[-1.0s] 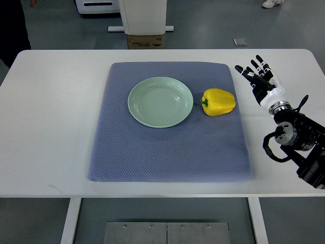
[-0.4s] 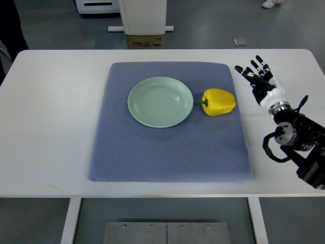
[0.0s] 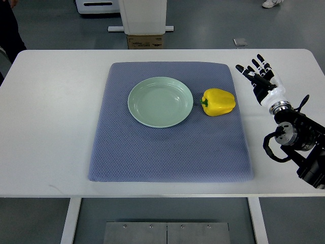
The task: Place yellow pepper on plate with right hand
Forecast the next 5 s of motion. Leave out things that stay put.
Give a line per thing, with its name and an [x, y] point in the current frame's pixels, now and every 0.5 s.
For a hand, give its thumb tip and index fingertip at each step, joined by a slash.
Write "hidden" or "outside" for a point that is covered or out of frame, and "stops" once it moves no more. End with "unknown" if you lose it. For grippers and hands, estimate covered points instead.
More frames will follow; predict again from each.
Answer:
yellow bell pepper: [218, 102] [218, 102] [218, 102] [218, 102] [218, 102] [218, 102] [217, 101] [214, 100] [210, 96] [193, 85] [163, 98]
right robot hand: [236, 66]/[258, 55] [239, 58]/[262, 45] [231, 52]/[252, 36] [218, 71]/[233, 34] [218, 103]/[218, 59] [216, 117]/[207, 75] [215, 117]/[204, 80] [213, 114]/[203, 83] [209, 109]/[199, 82] [192, 99]/[182, 71] [163, 111]/[151, 83]

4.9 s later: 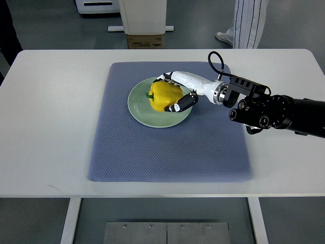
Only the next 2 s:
yellow bell pepper: [166, 96] [157, 101] [154, 100] [148, 102] [147, 103]
right robot hand: [165, 109]/[153, 82] [156, 114]/[146, 86] [154, 112]/[145, 80] [157, 101]/[152, 55] [174, 70]/[190, 32]

